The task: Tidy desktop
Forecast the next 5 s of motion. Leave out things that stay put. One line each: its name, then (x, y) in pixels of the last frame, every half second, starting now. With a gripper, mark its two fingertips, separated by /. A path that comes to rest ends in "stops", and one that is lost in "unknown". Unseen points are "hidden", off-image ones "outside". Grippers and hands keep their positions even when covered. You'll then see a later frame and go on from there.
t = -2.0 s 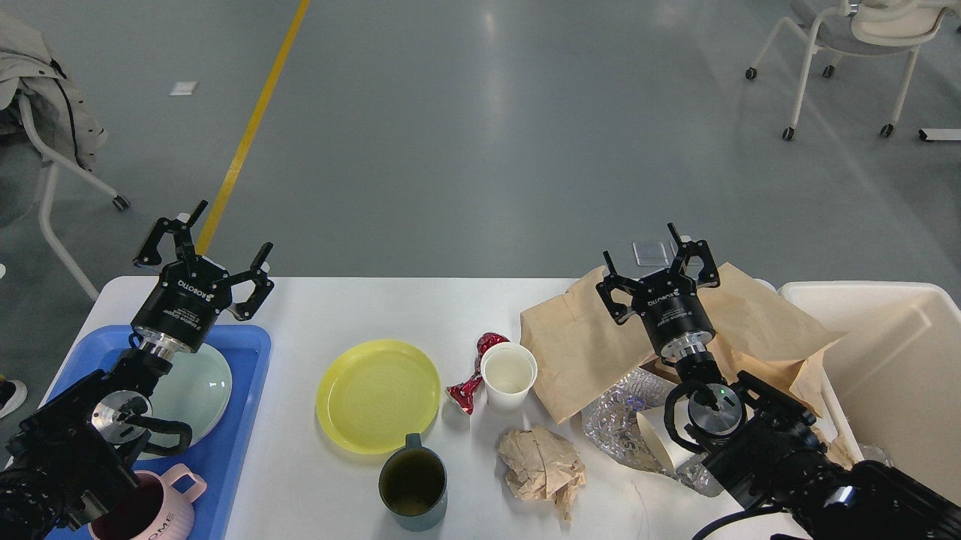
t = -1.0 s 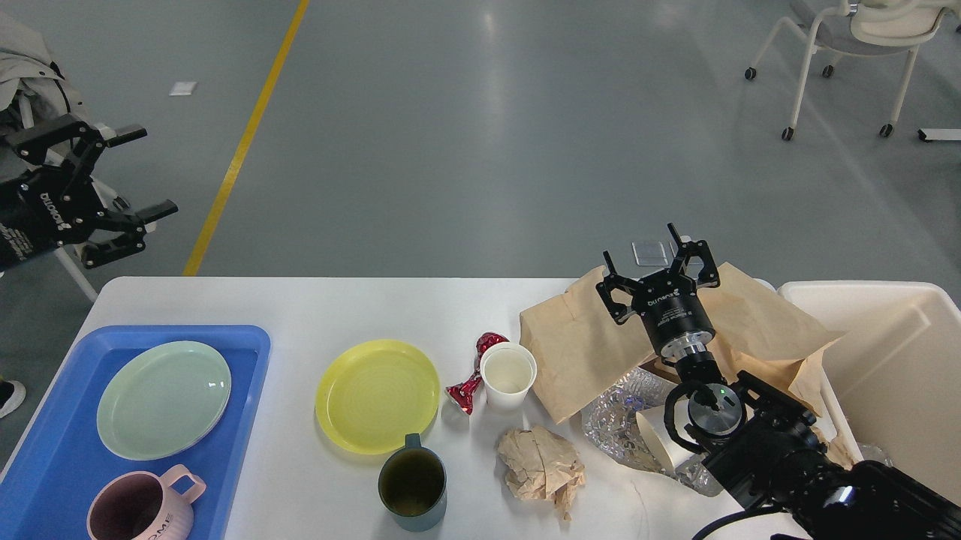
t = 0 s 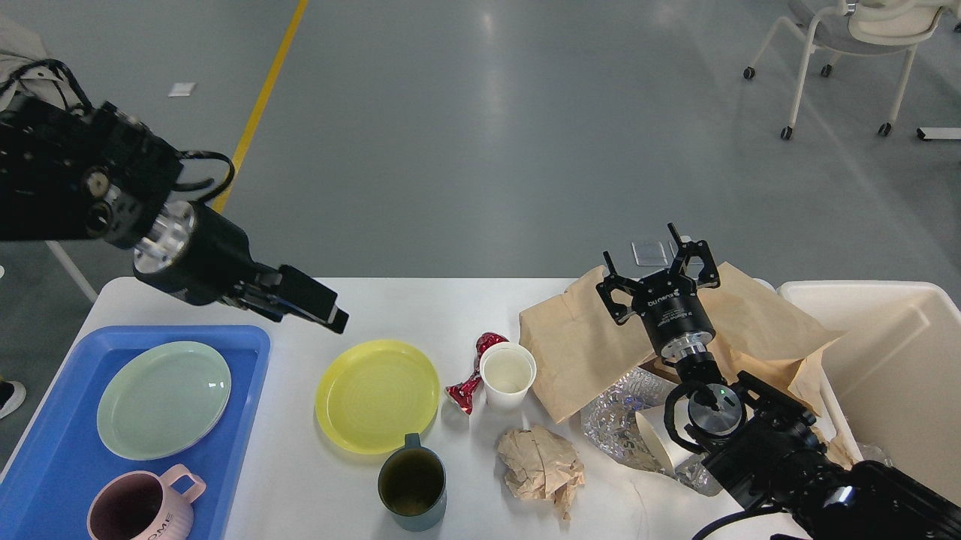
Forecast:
dark teal mug: (413, 484) (413, 484) (413, 484) (412, 483) (393, 460) (156, 339) (82, 394) (58, 454) (36, 510) stops
robot's left gripper: (348, 327)/(291, 317) (397, 454)/(351, 433) (403, 467)/(372, 449) (392, 467)/(392, 467) (381, 431)/(381, 431) (146, 306)/(146, 306) outside outside (8, 510)/outside (33, 451)/outside (86, 133)/(31, 122)

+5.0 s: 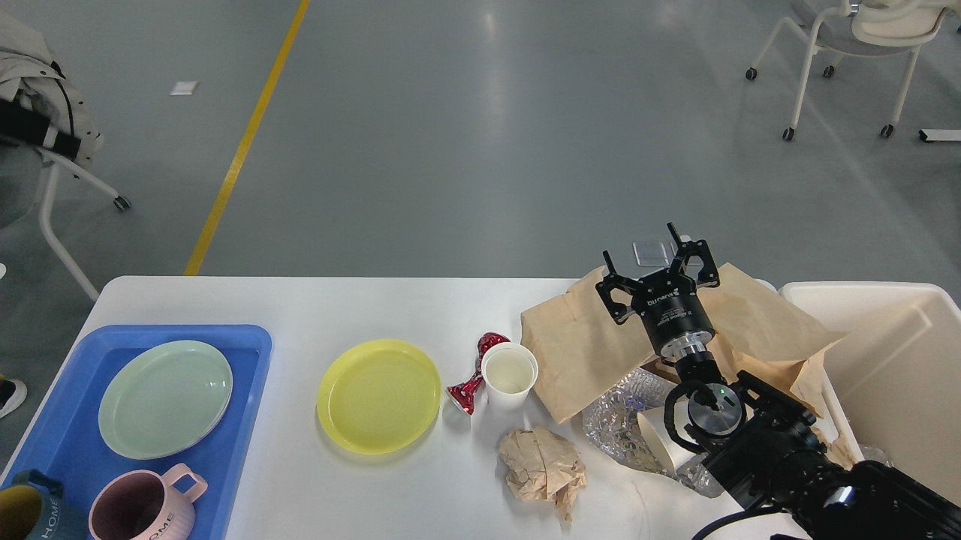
yellow plate: (378, 396) (378, 396) (378, 396) (379, 397) (384, 401) (382, 403) (349, 336) (277, 244) (197, 331) (142, 405) (162, 414)
robot's left gripper: (84, 134)/(29, 124) (312, 241)/(271, 224) (313, 353)/(276, 336) (334, 379)/(306, 365) (342, 388)/(333, 383) (336, 383)/(336, 383) (307, 315)/(307, 315) (165, 210)/(165, 210) (48, 336)/(48, 336) (87, 376)/(84, 375) (115, 388)/(75, 375)

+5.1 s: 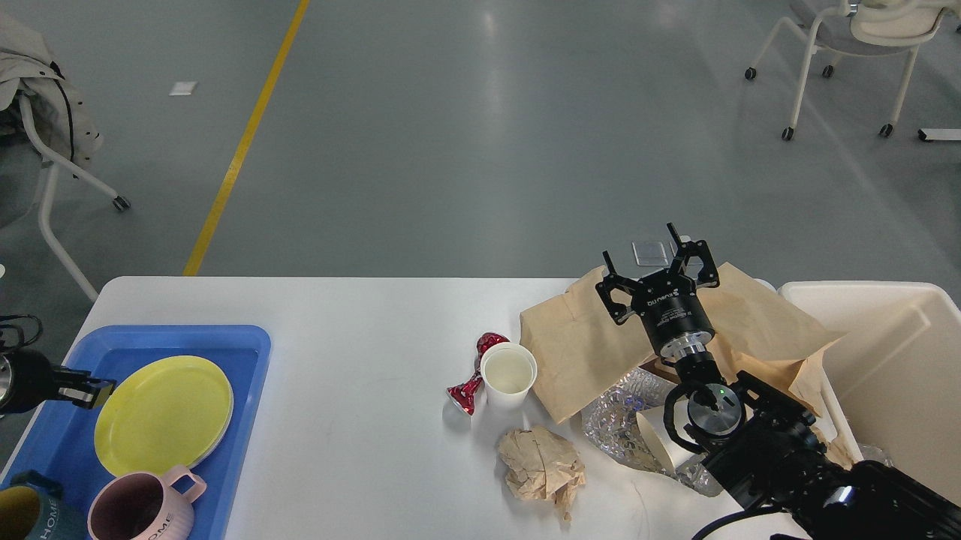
robot's left gripper: (118, 385)/(72, 371) (118, 147)/(61, 137) outside outside/(196, 53) outside/(194, 23) (196, 13)/(264, 74) (221, 150)/(281, 194) (239, 184)/(293, 225) stops
robot's right gripper: (663, 218)/(605, 244) (663, 218)/(605, 244) (663, 218)/(605, 245) (663, 218)/(605, 245) (663, 218)/(605, 244) (663, 218)/(604, 244) (663, 218)/(605, 244) (663, 218)/(605, 245) (663, 218)/(605, 245) (664, 219)/(606, 245) (688, 60)/(618, 95)

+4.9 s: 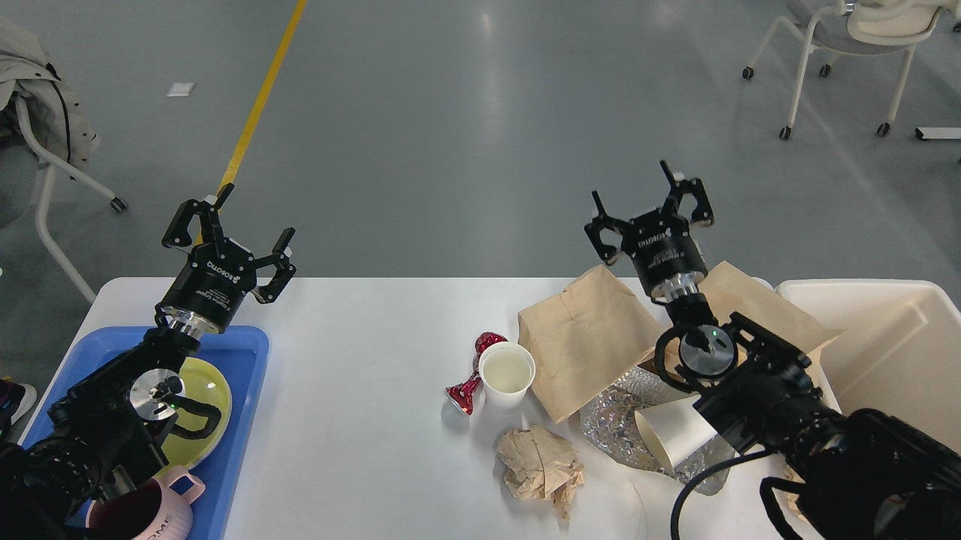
flat brown paper bag: (595, 343) (595, 343) (595, 343) (595, 343) (595, 343) (595, 343) (595, 343) (595, 343) (595, 343) (588, 339) (622, 307)
creased brown paper bag: (749, 342) (749, 342) (749, 342) (749, 342) (749, 342) (749, 342) (749, 342) (749, 342) (749, 342) (749, 342) (779, 355)
robot's right gripper: (655, 122)/(591, 154) (747, 18)/(669, 51) (775, 37)/(696, 69) (795, 17)/(718, 62) (534, 117)/(601, 127) (642, 321)/(731, 315) (630, 327)/(702, 354) (587, 382)/(641, 421) (573, 367)/(611, 411) (585, 373)/(585, 373) (606, 351)/(606, 351)

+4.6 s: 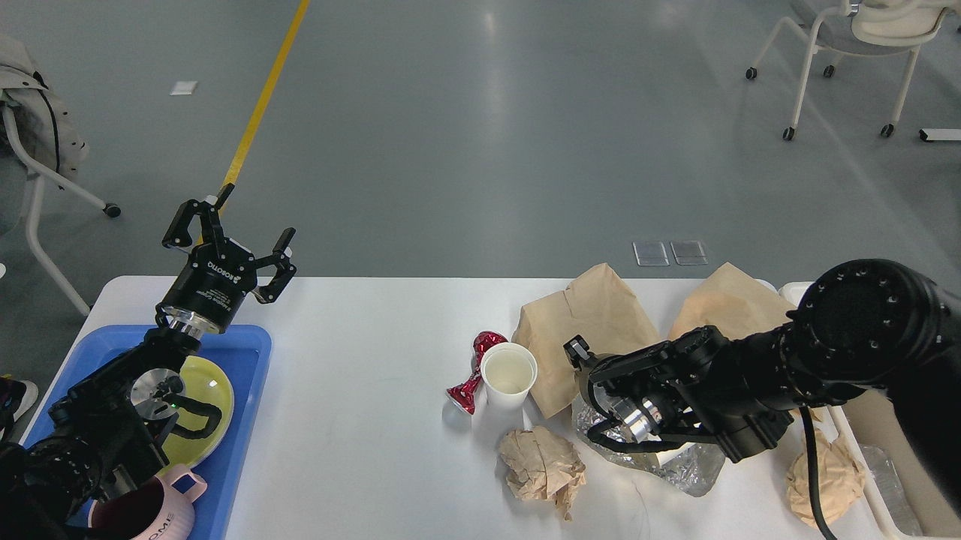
flat brown paper bag: (586, 337) (634, 297) (687, 248) (804, 92) (940, 99) hidden (923, 368) hidden hidden hidden hidden
creased brown paper bag: (749, 342) (788, 360) (824, 376) stops
robot's right gripper: (581, 370)/(581, 370) (624, 337)/(624, 337) (669, 248)/(669, 248) (879, 33)/(879, 33) outside outside (951, 394)/outside (884, 354)/(959, 371) (814, 173)/(907, 170) (846, 222)/(931, 221) (803, 313)/(872, 325)

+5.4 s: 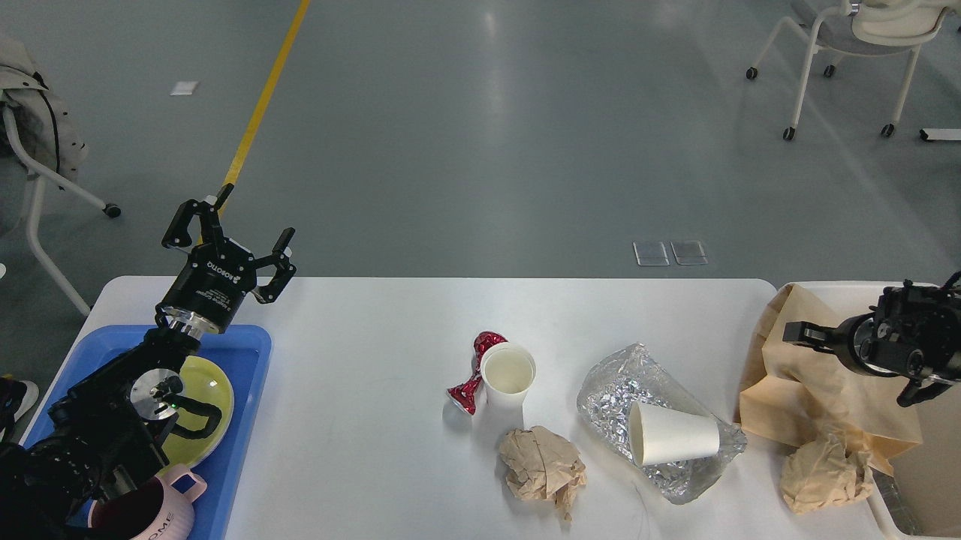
creased brown paper bag: (824, 376) (812, 378) (812, 390) (818, 369) (856, 222) (927, 137) (953, 303) (926, 389) (902, 458) (898, 468) (898, 468)
robot's right gripper: (801, 341)/(868, 356) (780, 372)/(844, 387) (799, 405)/(828, 412) (807, 409)/(807, 409) (840, 288)/(840, 288) outside outside (916, 396)/outside (878, 320)/(959, 325) (786, 124)/(868, 130) (819, 404)/(892, 412)

